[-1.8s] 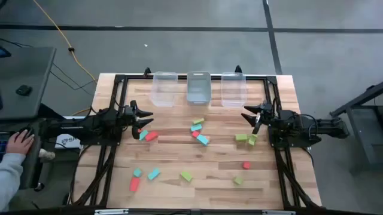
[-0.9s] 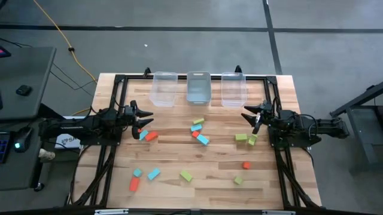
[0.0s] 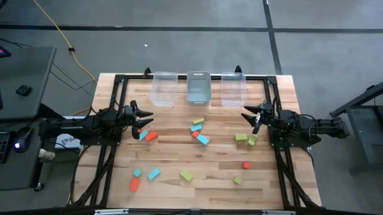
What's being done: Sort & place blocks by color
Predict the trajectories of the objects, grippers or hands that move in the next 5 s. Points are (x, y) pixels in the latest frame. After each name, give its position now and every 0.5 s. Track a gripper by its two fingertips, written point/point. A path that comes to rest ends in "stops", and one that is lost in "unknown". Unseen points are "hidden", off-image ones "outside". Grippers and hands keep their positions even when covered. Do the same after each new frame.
robot's right gripper: (241, 113)/(244, 107) (241, 113)/(244, 107) (241, 113)/(244, 107) (241, 113)/(244, 107) (241, 112)/(244, 106) (243, 109)/(245, 104) (249, 102)/(250, 97) (253, 97)/(257, 91) (246, 122)/(249, 114) (241, 132)/(243, 123) (240, 137)/(242, 128)

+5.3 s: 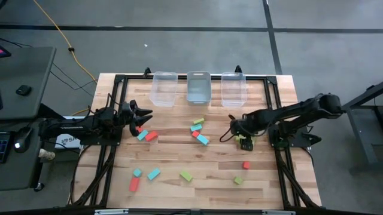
green rectangular block: (241, 137) hidden hidden (240, 136) hidden hidden hidden hidden hidden hidden (230, 94)
robot's right gripper: (241, 141)/(242, 132) (240, 143)/(241, 133) (240, 143)/(241, 136) (239, 143)/(240, 139) (218, 130)/(220, 126) (215, 104)/(218, 101) (228, 81)/(232, 79) (232, 82)/(236, 81) (229, 93)/(233, 92) (229, 96)/(233, 94) (228, 97)/(234, 94)

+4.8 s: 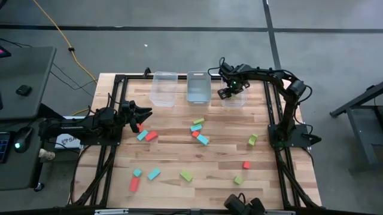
robot's left gripper: (152, 110)/(153, 113) (152, 110)/(153, 113) (151, 108)/(152, 111) (148, 103)/(149, 107) (148, 105)/(150, 109) (152, 118)/(154, 121) (153, 127)/(156, 130) (152, 128)/(155, 130) (152, 131)/(154, 134) (152, 133)/(154, 137) (152, 135)/(154, 138)
robot's right gripper: (228, 96)/(233, 94) (227, 93)/(233, 90) (226, 77)/(232, 74) (220, 68)/(227, 64) (221, 62)/(229, 59) stops

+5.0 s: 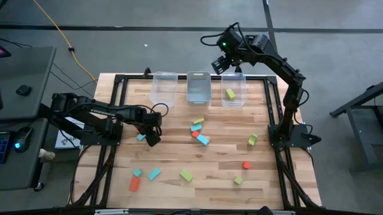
robot's left gripper: (152, 135)/(154, 138) (153, 136)/(155, 139) (151, 135)/(154, 139) (151, 134)/(155, 140) (152, 135)/(155, 141) (154, 136)/(155, 139) (163, 130)/(164, 133) (171, 101)/(172, 104) (164, 82)/(166, 84) (165, 87)/(166, 89) (165, 92)/(167, 94)
robot's right gripper: (222, 62)/(229, 58) (222, 61)/(230, 57) (222, 61)/(230, 57) (222, 61)/(229, 57) (222, 61)/(229, 57) (222, 61)/(229, 57) (220, 63)/(227, 59) (217, 68)/(224, 63) stops

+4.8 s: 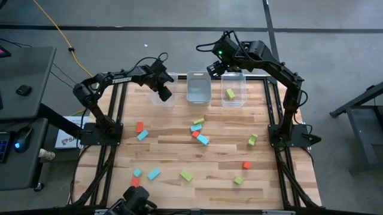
robot's left gripper: (165, 91)/(166, 93) (166, 91)/(167, 93) (165, 90)/(168, 94) (167, 83)/(170, 87) (160, 78)/(164, 83) (155, 81)/(159, 87) (156, 89)/(159, 95) stops
robot's right gripper: (217, 67)/(224, 63) (217, 67)/(224, 63) (218, 69)/(226, 64) (215, 75)/(222, 70) (213, 85)/(220, 79) (209, 107)/(216, 100) (202, 126)/(210, 119) (200, 137)/(207, 130) (200, 141)/(207, 134) (199, 142)/(205, 135) (200, 142)/(205, 137)

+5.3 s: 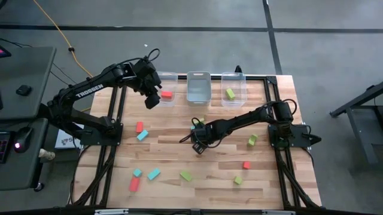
robot's left gripper: (158, 92)/(160, 98) (158, 92)/(160, 98) (158, 92)/(160, 98) (158, 92)/(160, 98) (157, 92)/(160, 98) (158, 91)/(161, 96) (158, 91)/(161, 96) (158, 91)/(161, 96) (155, 92)/(158, 97) (146, 95)/(152, 100) (140, 106)/(146, 111)
robot's right gripper: (202, 143)/(205, 139) (199, 138)/(202, 135) (195, 118)/(198, 115) (198, 92)/(201, 88) (199, 87)/(202, 84) (201, 98)/(204, 96) (201, 98)/(204, 96) (198, 98)/(202, 95) (194, 93)/(198, 89) (192, 74)/(197, 70) (196, 68)/(202, 64)

